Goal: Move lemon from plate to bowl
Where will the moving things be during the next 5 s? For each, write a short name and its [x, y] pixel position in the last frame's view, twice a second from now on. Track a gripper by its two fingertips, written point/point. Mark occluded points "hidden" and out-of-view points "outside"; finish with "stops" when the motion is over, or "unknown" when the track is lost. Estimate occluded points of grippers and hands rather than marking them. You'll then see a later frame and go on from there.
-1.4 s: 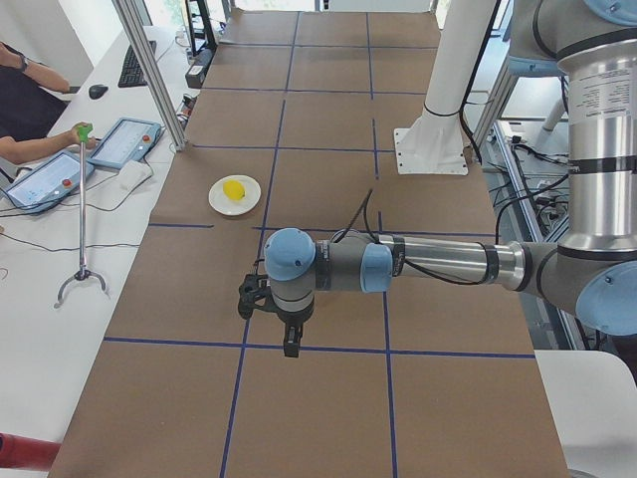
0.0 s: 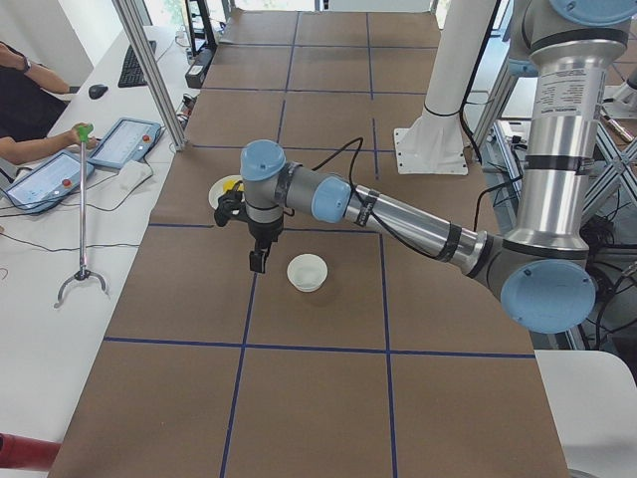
yellow lemon: [234, 189] [234, 189] [234, 189] [234, 189] [234, 189] [234, 189] [231, 188] [228, 186] [244, 202] [271, 228] [295, 252]
black robot gripper: [257, 272]/[260, 266] [253, 231]/[252, 226] [247, 202]/[243, 197] [237, 198]/[233, 194] [228, 194]/[223, 190] [230, 200]/[224, 196] [229, 199]/[223, 195] [227, 198]/[221, 193] [247, 215]/[243, 210] [276, 242]/[275, 236] [302, 267]/[304, 260]

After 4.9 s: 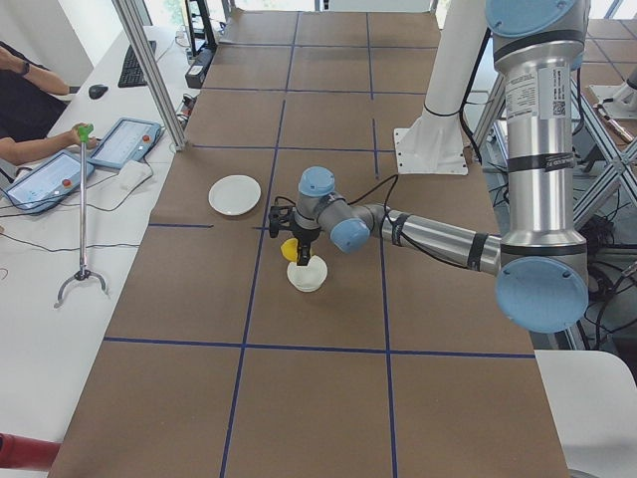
yellow lemon: [294, 250] [302, 262] [310, 275] [309, 277] [308, 277] [310, 278] [312, 279] hidden hidden hidden hidden
black robot gripper: [302, 266]/[304, 259] [306, 273]/[308, 266] [310, 280]/[311, 272] [310, 276]/[311, 269] [301, 291]/[302, 283] [287, 320]/[289, 312] [274, 347]/[277, 338] [283, 357]/[286, 348] [291, 367]/[294, 358] stops

